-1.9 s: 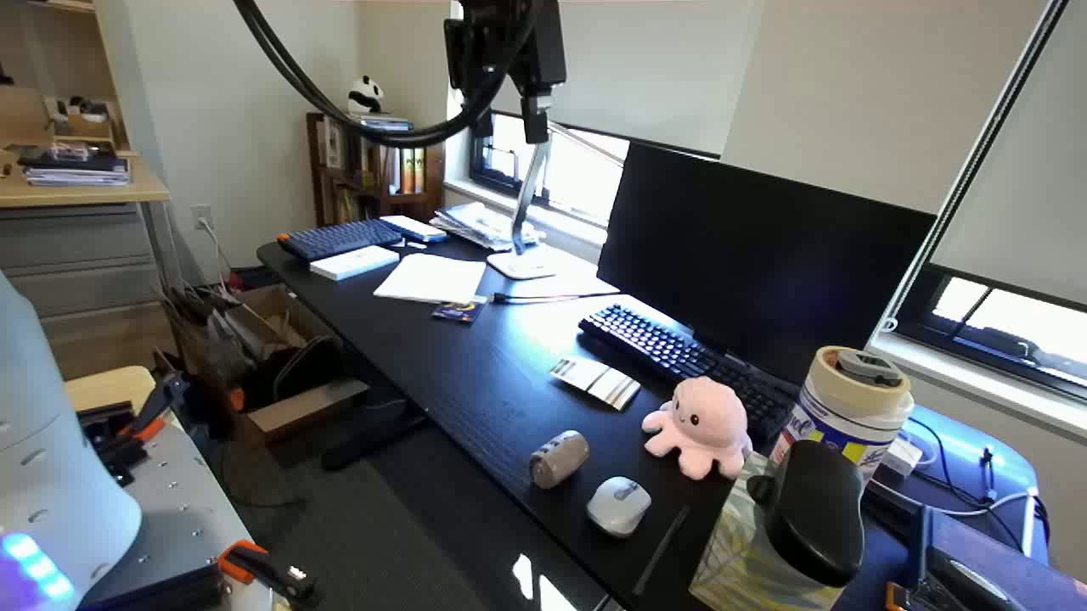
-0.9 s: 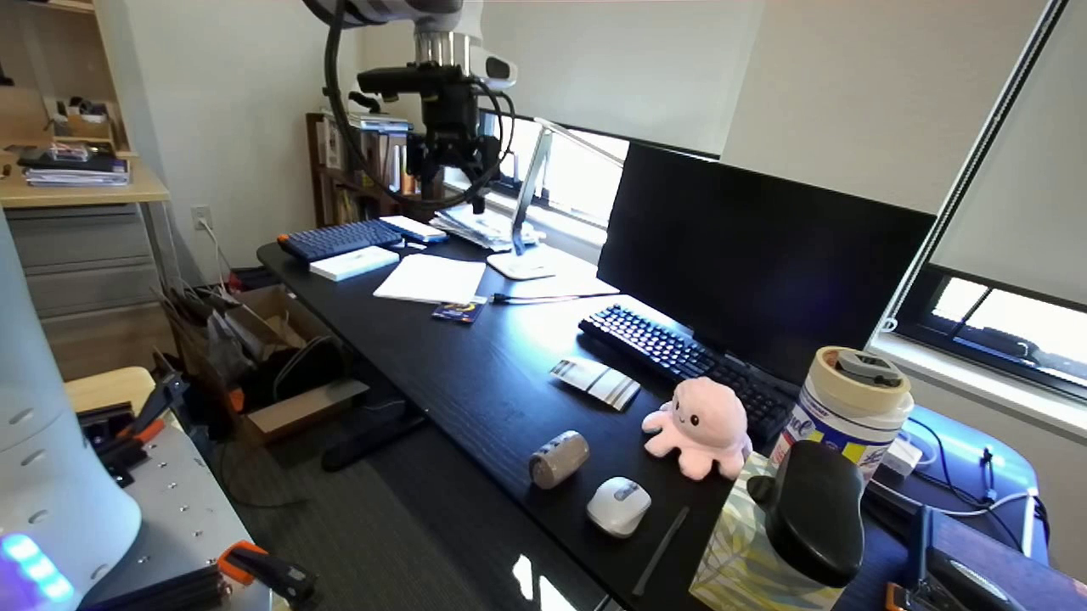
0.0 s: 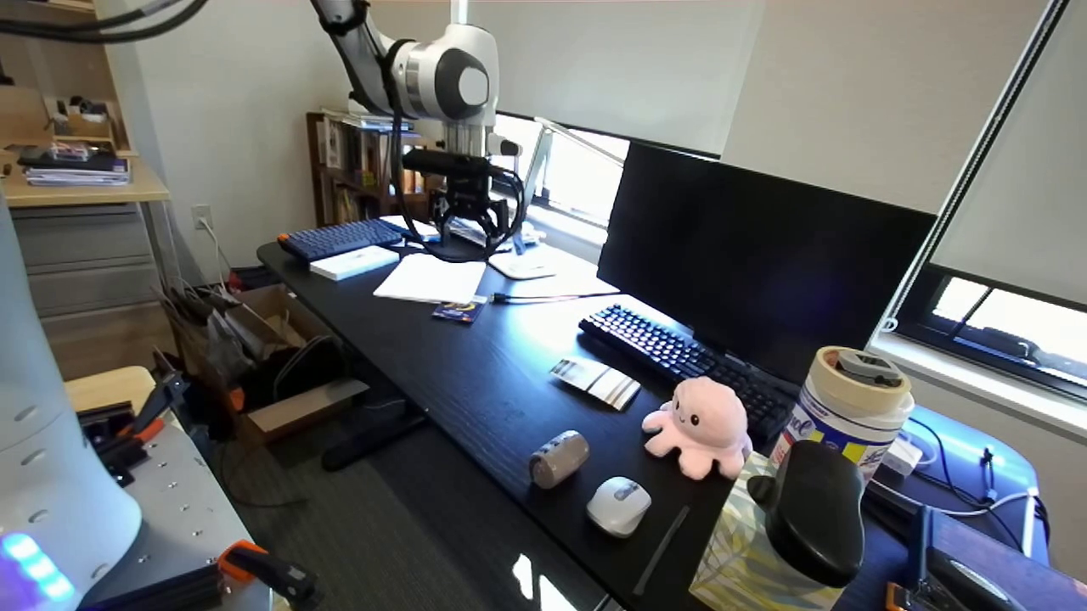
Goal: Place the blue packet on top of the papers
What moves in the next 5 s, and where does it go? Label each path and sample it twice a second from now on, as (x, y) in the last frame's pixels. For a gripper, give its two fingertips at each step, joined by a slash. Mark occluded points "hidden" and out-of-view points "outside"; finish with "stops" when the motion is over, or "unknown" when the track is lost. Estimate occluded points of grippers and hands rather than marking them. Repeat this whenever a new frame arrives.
gripper: (489, 256)/(448, 247) (477, 290)/(437, 278) (491, 306)/(453, 295) (486, 316)/(450, 302) (485, 318)/(450, 302) (477, 320)/(444, 301) (468, 320)/(448, 308) (460, 311)/(456, 309) (458, 309)/(454, 307) (463, 307)/(442, 295) (450, 295)/(418, 278)

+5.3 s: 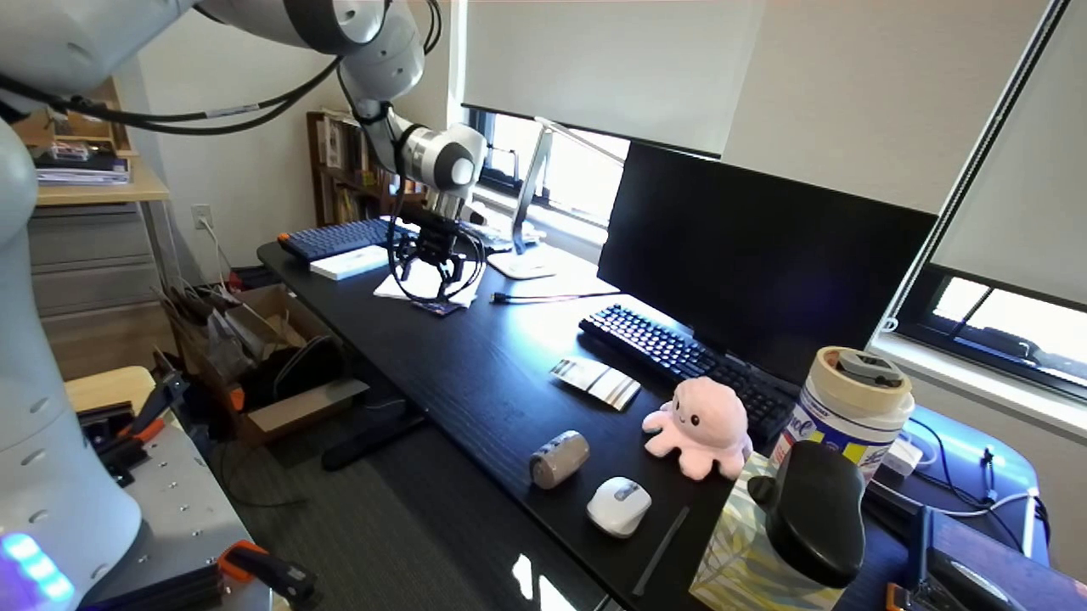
blue packet: (437, 304) (437, 304) (437, 304) (442, 306) (451, 310) (460, 318) stops
gripper: (439, 297)/(407, 282) (449, 307)/(419, 294) (453, 315)/(428, 302) (458, 321)/(435, 308) (469, 327)/(449, 314) (477, 348)/(462, 333) (482, 360)/(472, 343) (479, 328)/(458, 314) (478, 294)/(445, 285) (477, 287)/(440, 280) (478, 296)/(440, 294)

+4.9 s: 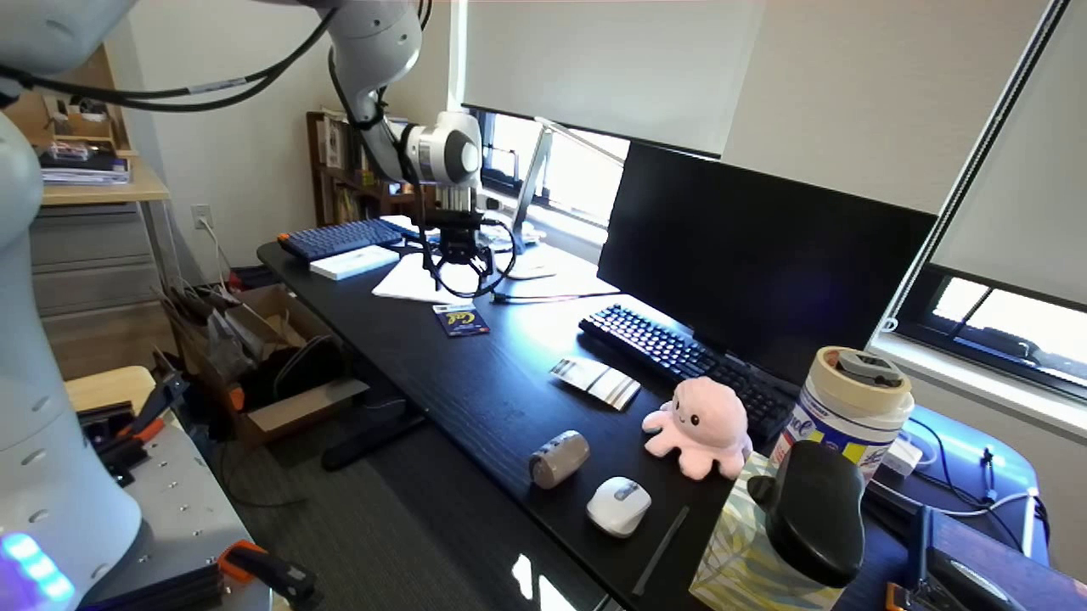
blue packet: (460, 319) (460, 319) (460, 319) (461, 319) (465, 321) (470, 324) (473, 325) (469, 321) (447, 310) (420, 305) (387, 309)
gripper: (480, 294)/(441, 291) (466, 307)/(435, 303) (466, 302)/(443, 298) (457, 305)/(441, 303) (453, 309)/(441, 310) (448, 318)/(441, 318) (445, 322)/(444, 322) (443, 320)/(442, 320) (424, 309)/(422, 309) (396, 305)/(394, 305) (362, 313)/(360, 313)

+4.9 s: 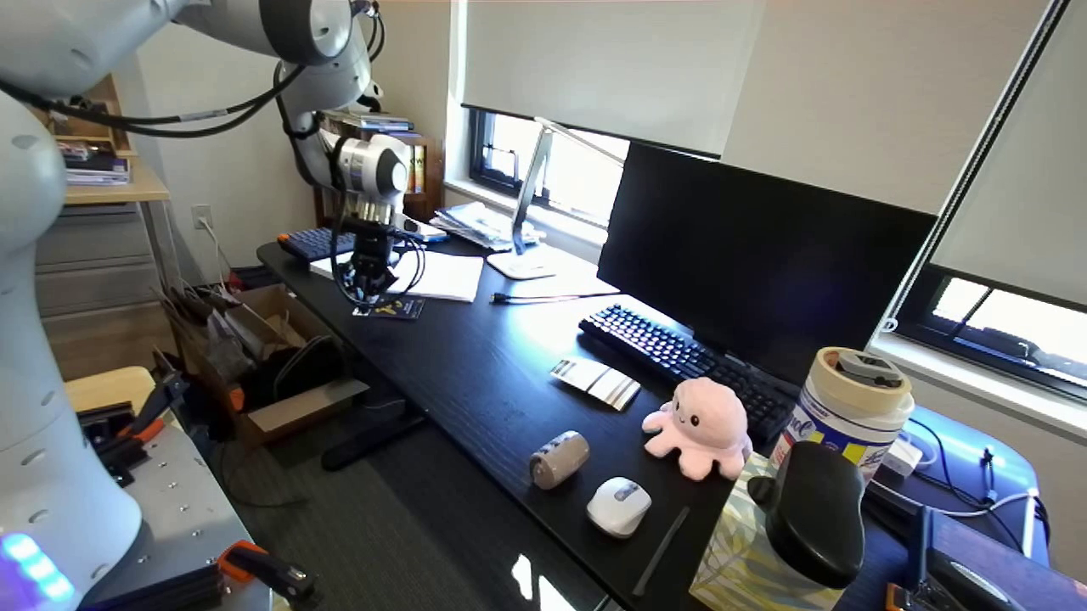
blue packet: (389, 307) (378, 318) (370, 324) (365, 320) (360, 311) (370, 297) (374, 297) (376, 297) (381, 295) (390, 294) (395, 290)
gripper: (365, 312)/(363, 311) (368, 328)/(366, 328) (380, 333)/(377, 333) (365, 330)/(363, 330) (356, 318)/(354, 317) (376, 303)/(361, 296) (391, 295)/(360, 282) (408, 306)/(371, 297) (418, 303)/(382, 297) (424, 302)/(392, 295) (427, 297)/(397, 289)

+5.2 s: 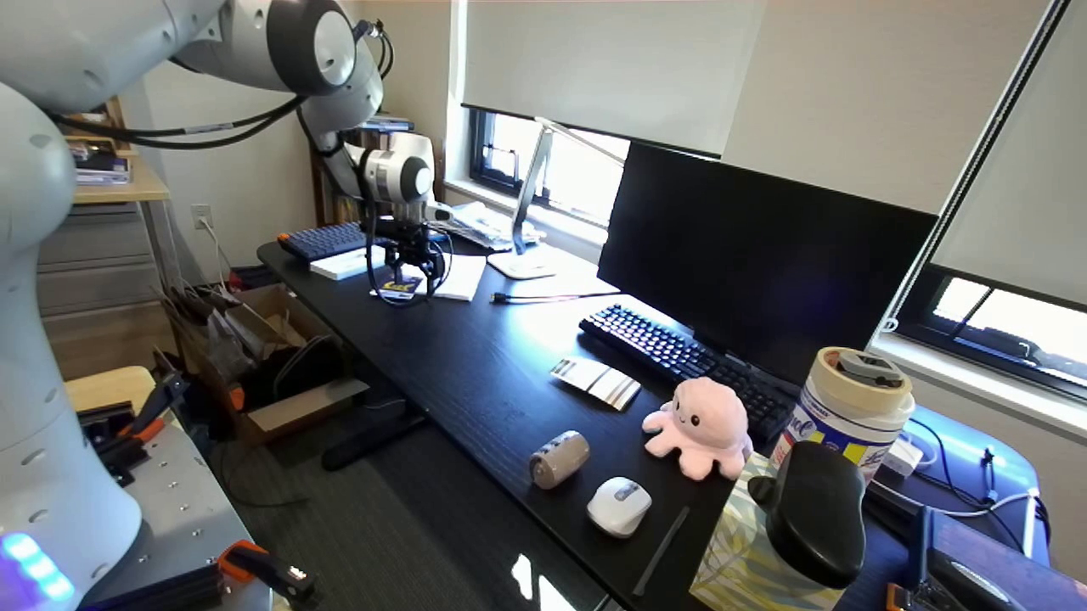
gripper: (430, 293)/(401, 285) (435, 285)/(408, 276) (411, 288)/(381, 281) (403, 285)/(368, 279) (408, 292)/(372, 286) (412, 293)/(376, 287) (422, 291)/(387, 285) (429, 286)/(396, 279) (431, 283)/(399, 276) (446, 279)/(417, 272) (444, 296)/(416, 289)

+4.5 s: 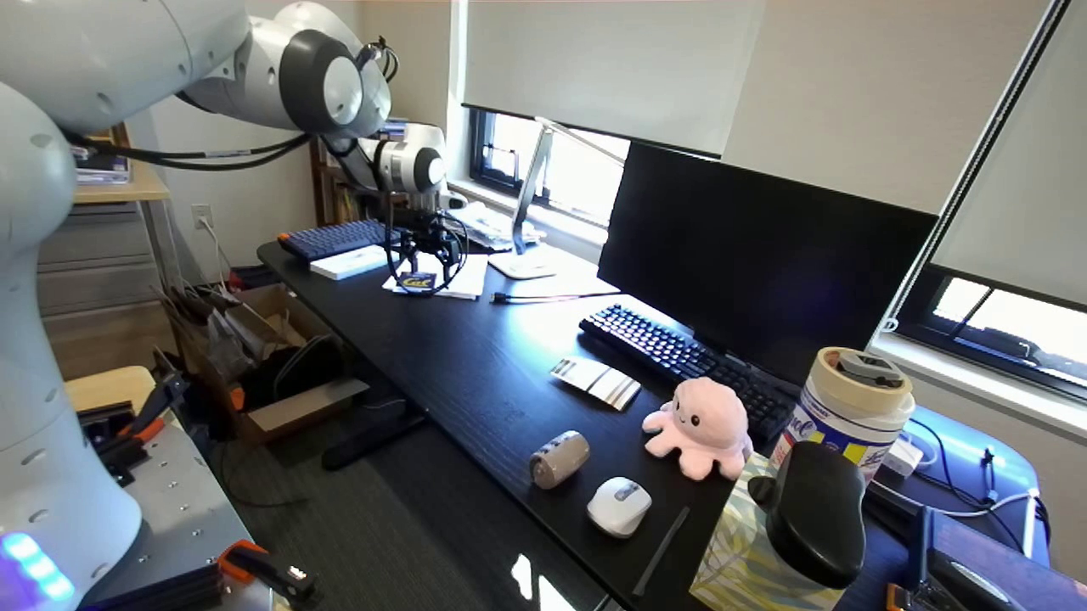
gripper: (446, 280)/(417, 272) (444, 297)/(416, 290) (439, 303)/(411, 297) (434, 304)/(405, 299) (434, 308)/(404, 303) (438, 307)/(408, 301) (440, 310)/(409, 304) (441, 310)/(409, 304) (441, 307)/(410, 300) (442, 303)/(411, 295) (444, 301)/(415, 292)

